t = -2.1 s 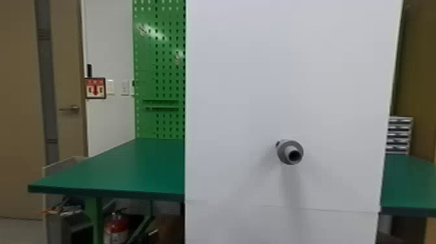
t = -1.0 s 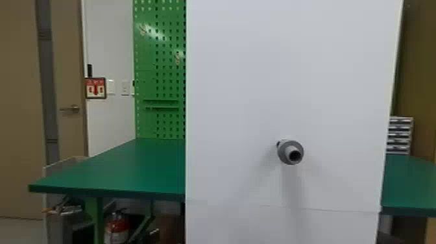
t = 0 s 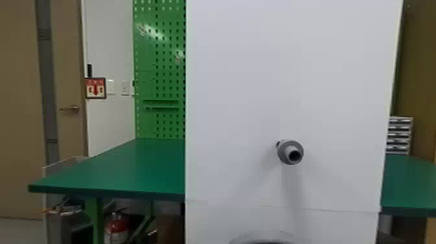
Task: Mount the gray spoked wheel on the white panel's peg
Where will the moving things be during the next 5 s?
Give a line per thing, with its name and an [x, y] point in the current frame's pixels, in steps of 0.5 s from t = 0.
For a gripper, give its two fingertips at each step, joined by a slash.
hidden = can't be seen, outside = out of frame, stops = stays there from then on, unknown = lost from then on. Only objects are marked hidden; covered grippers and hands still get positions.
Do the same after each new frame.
gray spoked wheel: [269, 243] [276, 243] [281, 243] [288, 237] [291, 219] [294, 196] [300, 172] [302, 160] [297, 157] stops
robot's right gripper: outside outside outside [346, 237]/[351, 238] [349, 217]/[355, 218] [346, 196]/[351, 197] [358, 171]/[364, 172] [359, 163]/[364, 164] [351, 161]/[356, 162] stops

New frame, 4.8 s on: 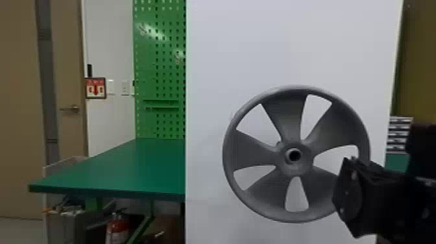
gray spoked wheel: [296, 154] [298, 153] [301, 155] [307, 155] [312, 157] [313, 158] [313, 159] [311, 157] [309, 156] [304, 156] [296, 155]
robot's right gripper: [351, 159]/[356, 160] [352, 159]/[357, 160] [354, 160]/[359, 161] [358, 160]/[363, 161] [362, 161]/[367, 161] [362, 161]/[367, 162] [360, 161]/[365, 162] [356, 160]/[360, 161] [353, 159]/[357, 160] [351, 160]/[355, 161] [340, 159]/[344, 160]

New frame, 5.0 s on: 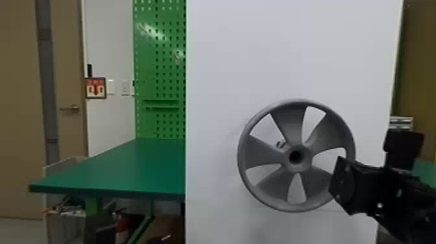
robot's right gripper: [340, 159]/[344, 160] [341, 159]/[345, 160] [343, 158]/[347, 159] [347, 158]/[351, 159] [348, 158]/[352, 159] [344, 159]/[349, 160] [345, 157]/[350, 159] [349, 161]/[354, 162] [351, 157]/[355, 159] [348, 157]/[359, 161] [337, 156]/[373, 168]

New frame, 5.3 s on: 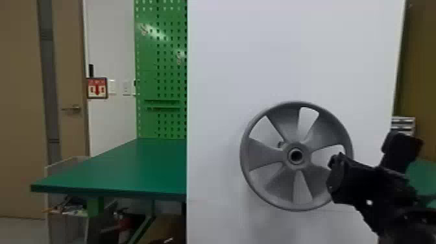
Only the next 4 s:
robot's left gripper: [177, 236]/outside [176, 236]/outside [175, 235]/outside [173, 231]/outside [169, 228]/[188, 243] [167, 229]/outside [166, 229]/outside [170, 226]/[189, 241] [171, 227]/[191, 241]
robot's right gripper: [333, 157]/[376, 171] [328, 159]/[370, 173] [319, 182]/[364, 196] [312, 219]/[359, 230] outside outside outside outside outside

